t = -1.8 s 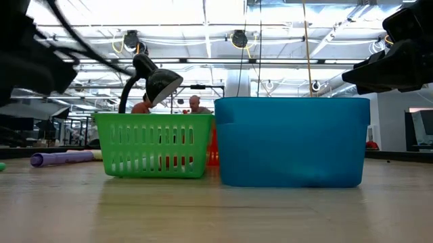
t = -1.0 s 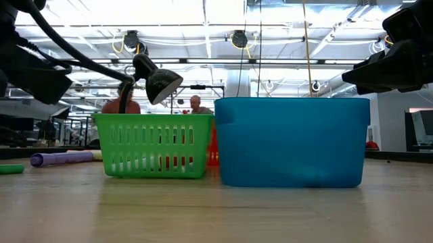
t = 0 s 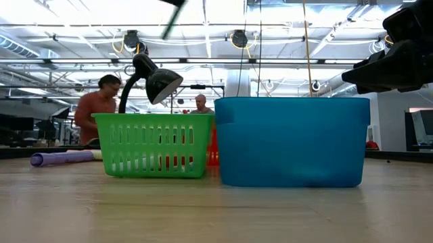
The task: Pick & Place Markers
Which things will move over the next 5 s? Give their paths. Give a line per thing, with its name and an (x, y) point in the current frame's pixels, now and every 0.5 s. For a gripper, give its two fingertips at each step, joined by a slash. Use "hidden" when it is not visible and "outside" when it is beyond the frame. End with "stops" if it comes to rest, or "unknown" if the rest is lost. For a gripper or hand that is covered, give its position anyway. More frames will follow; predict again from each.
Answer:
purple marker: (62, 159) (62, 159) (62, 159) (62, 159) (62, 159) (54, 159) (54, 159) (56, 159) (57, 149) (126, 93) (184, 58)
robot's left gripper: (180, 0)/(180, 0) (213, 97)/(213, 97) (210, 128)/(211, 128) (195, 101)/(200, 99) (83, 110)/(94, 110) (54, 153)/(67, 156) (51, 169)/(65, 171) (43, 171)/(53, 173) (60, 163)/(63, 163) (132, 102)/(134, 101) (190, 50)/(192, 49)

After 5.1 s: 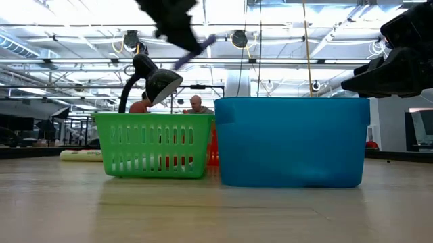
purple marker: (195, 53) (212, 110) hidden hidden hidden hidden hidden hidden hidden hidden hidden
yellow marker: (92, 156) (89, 156) (89, 156) (89, 156) (89, 156) (89, 156) (89, 156) (89, 156) (89, 156) (86, 156) (77, 157)
robot's left gripper: (196, 53)/(198, 52) (217, 106)/(217, 107) (222, 106)/(225, 108) (208, 94)/(212, 97) (151, 69)/(152, 67) (113, 99)/(112, 100) (90, 140)/(87, 145) (95, 144)/(91, 148) (97, 146)/(93, 149) (94, 152)/(92, 155) (84, 166)/(83, 169)

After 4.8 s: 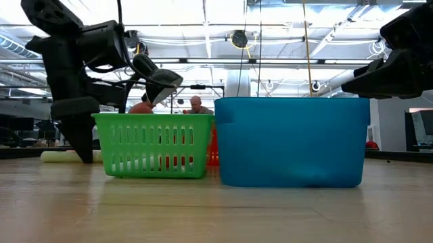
yellow marker: (78, 157) (74, 157) (76, 157) (139, 102) (182, 81) (203, 74) hidden hidden hidden hidden hidden
orange marker: hidden hidden hidden (105, 155) (105, 155) (105, 155) (105, 155) (105, 155) (105, 155) (103, 155) (96, 156)
robot's left gripper: (86, 165)/(86, 168) (80, 168)/(79, 170) (90, 165)/(90, 165) (148, 106)/(147, 106) (197, 60)/(198, 59) (220, 98)/(221, 99) (227, 120)/(228, 121) (219, 109)/(223, 111) (159, 89)/(161, 88) (120, 137)/(119, 137) (103, 158)/(101, 160)

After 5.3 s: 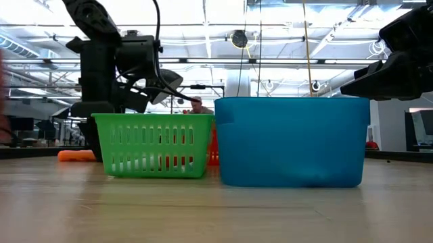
orange marker: (91, 156) (87, 156) (87, 156) (87, 156) (87, 156) (101, 136) (157, 94) (210, 58) hidden hidden hidden
robot's left gripper: (106, 160)/(104, 162) (105, 161)/(104, 162) (106, 161)/(105, 162) (107, 161)/(106, 162) (107, 161)/(107, 162) (109, 154)/(109, 155) (171, 82)/(172, 82) (216, 58)/(217, 57) (218, 109)/(220, 109) (211, 94)/(216, 92) (139, 117)/(140, 117)

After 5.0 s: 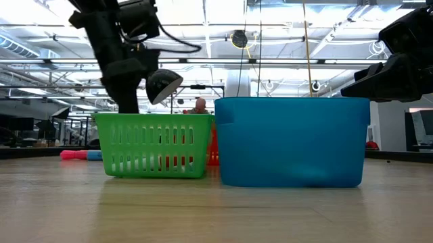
blue marker: (112, 155) (112, 155) (111, 156) (112, 156) (114, 156) (114, 156) (115, 156) (116, 156) (117, 156) (122, 155) hidden
robot's left gripper: (139, 117)/(140, 117) (109, 144)/(110, 146) (111, 157)/(113, 158) (100, 167)/(101, 168) (108, 164)/(108, 165) (110, 163)/(111, 164) (111, 163)/(111, 164) (114, 161)/(115, 162) (115, 161)/(115, 162) (129, 151)/(131, 152) (143, 137)/(144, 138)

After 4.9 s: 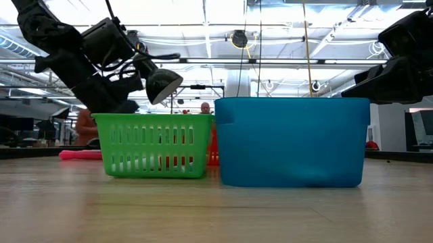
robot's left gripper: (139, 141)/(141, 141) (160, 119)/(162, 119) (186, 101)/(188, 101) (216, 117)/(217, 119) (199, 108)/(204, 110) (107, 135)/(108, 139) (98, 159)/(99, 163) (103, 150)/(103, 152) (108, 140)/(109, 143) (104, 151)/(105, 153) (97, 165)/(98, 166)

